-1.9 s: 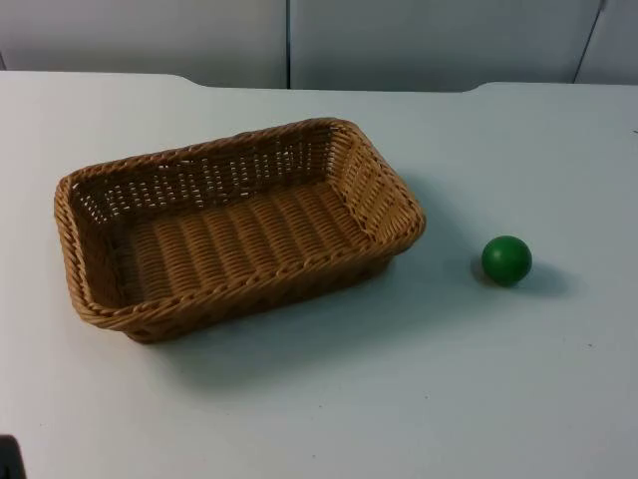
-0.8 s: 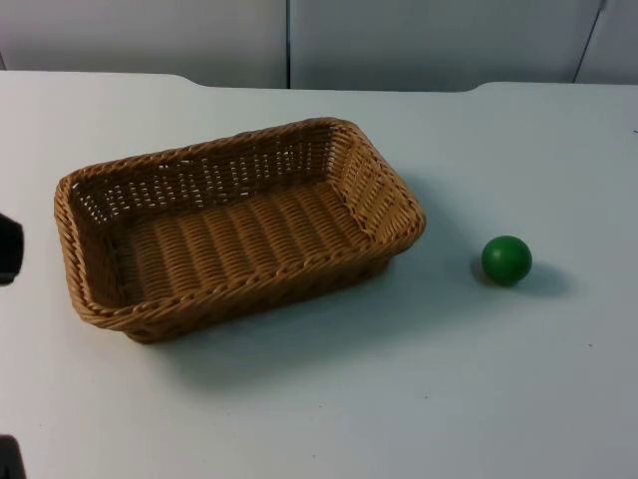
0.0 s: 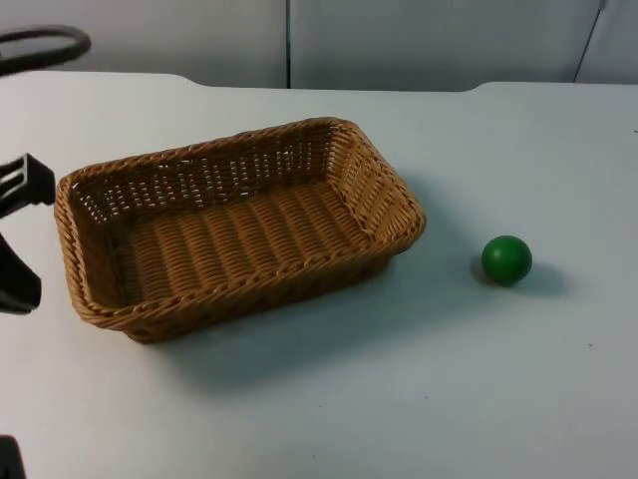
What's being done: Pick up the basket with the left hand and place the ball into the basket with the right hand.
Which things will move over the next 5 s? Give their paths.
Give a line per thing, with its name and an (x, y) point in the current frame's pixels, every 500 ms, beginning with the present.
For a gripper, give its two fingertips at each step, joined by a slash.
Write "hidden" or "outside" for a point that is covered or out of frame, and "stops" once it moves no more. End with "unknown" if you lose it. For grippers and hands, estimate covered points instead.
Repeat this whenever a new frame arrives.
brown wicker basket: (238, 229) (238, 229) (238, 229) (238, 229) (240, 226) (241, 226) (241, 226) (239, 227) (227, 233) (225, 201) (222, 187)
robot's left gripper: (41, 303)/(41, 303) (65, 269)/(65, 269) (46, 195)/(46, 195) (79, 225)/(126, 218) (82, 222)/(140, 214) (79, 219)/(137, 216) (75, 213)/(133, 211) (63, 244)/(118, 240) (80, 263)/(100, 260) (87, 246)/(100, 242) (74, 188)/(87, 183)

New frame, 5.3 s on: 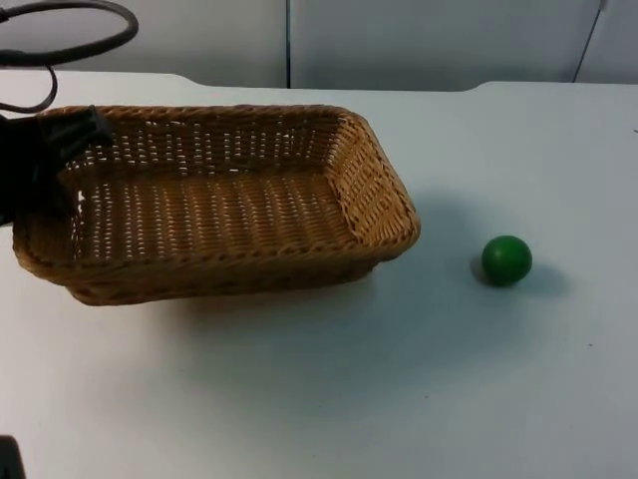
brown wicker basket: (216, 203) (218, 172) (219, 164) stops
robot's left gripper: (65, 212)/(78, 207) (60, 180)/(73, 173) stops
robot's right gripper: outside outside outside outside outside outside outside outside outside (562, 233)/outside (494, 240)/(561, 240)

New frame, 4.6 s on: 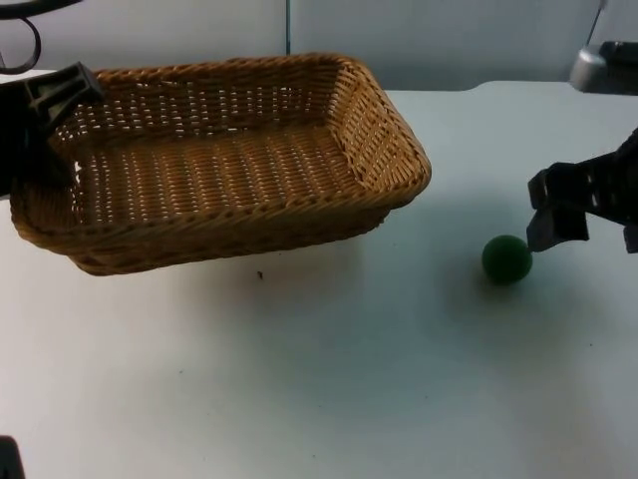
green ball: (506, 260) (506, 260) (506, 260) (506, 260) (510, 215) hidden (280, 48) (253, 94) (225, 124) (216, 123) (259, 153)
robot's right gripper: (544, 241)/(619, 242) (487, 239)/(553, 239) (472, 254)/(537, 252) (468, 273)/(532, 271) (477, 263)/(515, 259) (496, 50)/(537, 38) (301, 8)/(347, 5) (199, 116)/(245, 107) (188, 135)/(232, 125) (177, 134)/(220, 123) (167, 126)/(222, 113)

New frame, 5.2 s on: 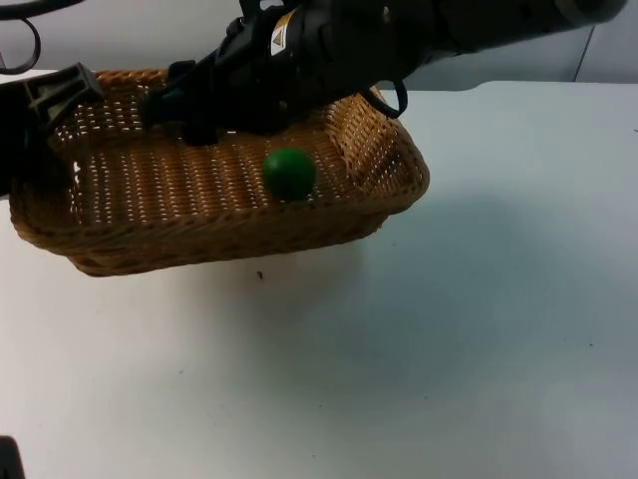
brown wicker basket: (218, 167) (218, 168) (217, 167) (227, 215) (245, 243) (251, 252) (252, 257) stops
green ball: (289, 175) (347, 187) (354, 190) (361, 274) (374, 302) (377, 307) stops
robot's left gripper: (63, 184)/(76, 177) (63, 184)/(76, 177) (63, 183)/(75, 176) (69, 193)/(82, 189) (103, 234)/(115, 231) (86, 225)/(148, 221) (55, 128)/(79, 128) outside outside outside outside
robot's right gripper: (167, 126)/(223, 113) outside outside outside outside outside outside outside outside outside outside

